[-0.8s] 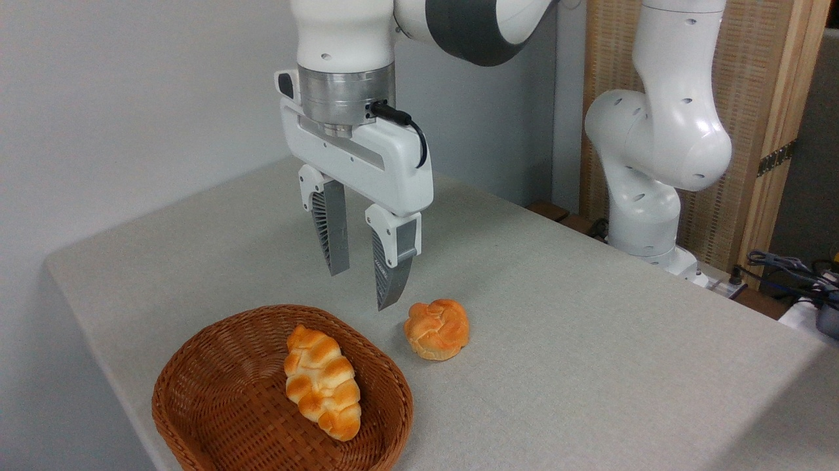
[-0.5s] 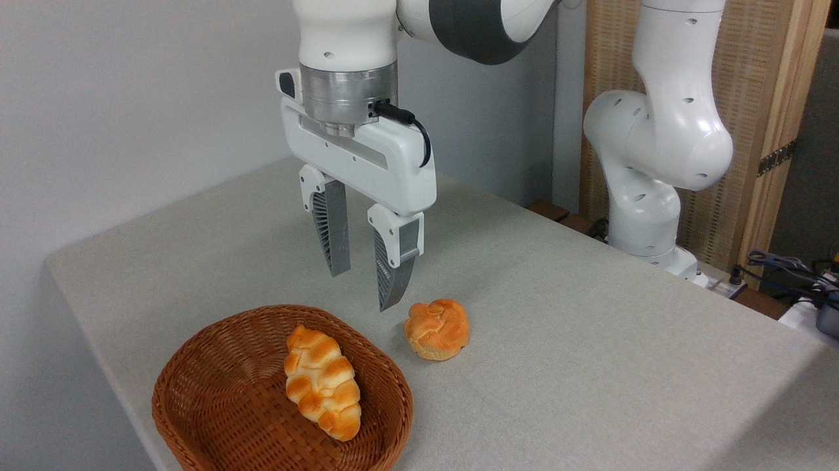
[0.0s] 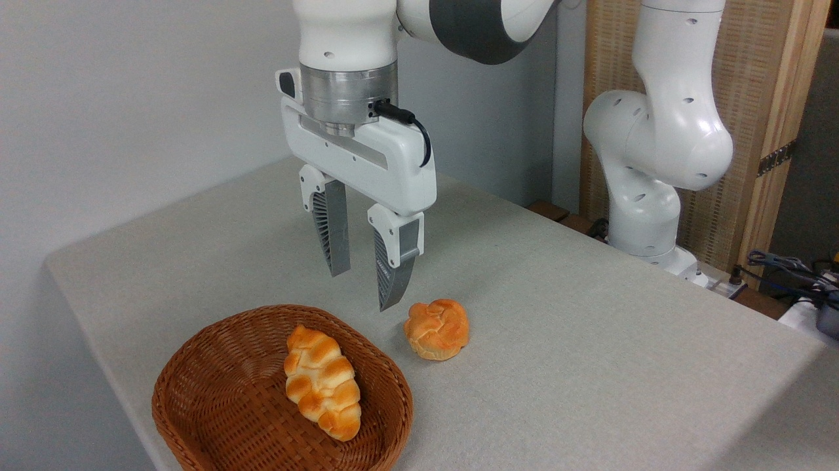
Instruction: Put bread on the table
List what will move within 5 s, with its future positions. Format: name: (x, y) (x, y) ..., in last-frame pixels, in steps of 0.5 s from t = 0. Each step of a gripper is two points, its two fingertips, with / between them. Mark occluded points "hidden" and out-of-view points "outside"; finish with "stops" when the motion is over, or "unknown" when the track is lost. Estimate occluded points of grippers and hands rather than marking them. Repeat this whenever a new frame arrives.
braided bread loaf: (323, 382) (323, 382) (323, 382) (323, 382) (323, 382) (322, 383) (320, 385) (318, 386) (317, 385) (312, 385) (293, 375)
white robot gripper with gray fingers: (341, 273)/(385, 309) (341, 273)/(386, 309) (341, 273)/(387, 309) (332, 278)/(378, 314) (311, 310)/(357, 346) (296, 354)/(346, 386) (290, 367)/(347, 394) (287, 377)/(345, 399) (291, 380)/(337, 400) (296, 384)/(327, 399) (281, 373)/(306, 387)

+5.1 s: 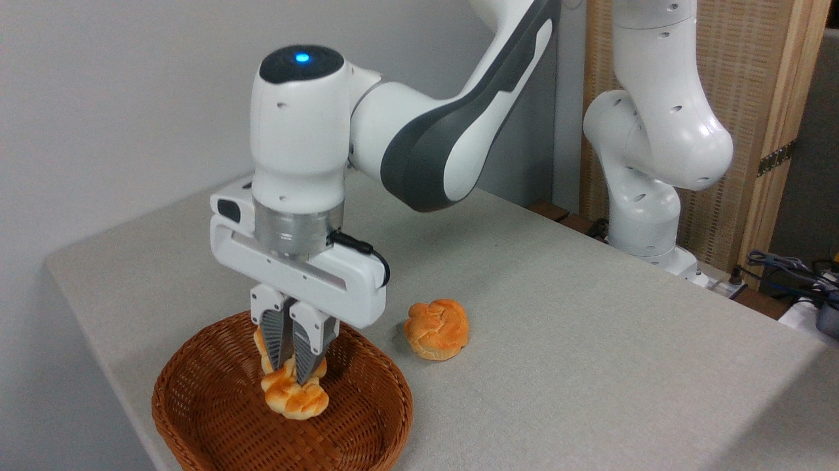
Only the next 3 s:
braided bread loaf: (288, 373) (270, 315) (318, 296) (365, 277) (371, 277) (364, 312) (363, 321)
white robot gripper with gray fingers: (277, 370)/(302, 385) (258, 307)/(285, 323) (305, 288)/(327, 302) (351, 268)/(370, 280) (355, 264)/(377, 279) (342, 254)/(375, 283) (320, 262)/(358, 295)

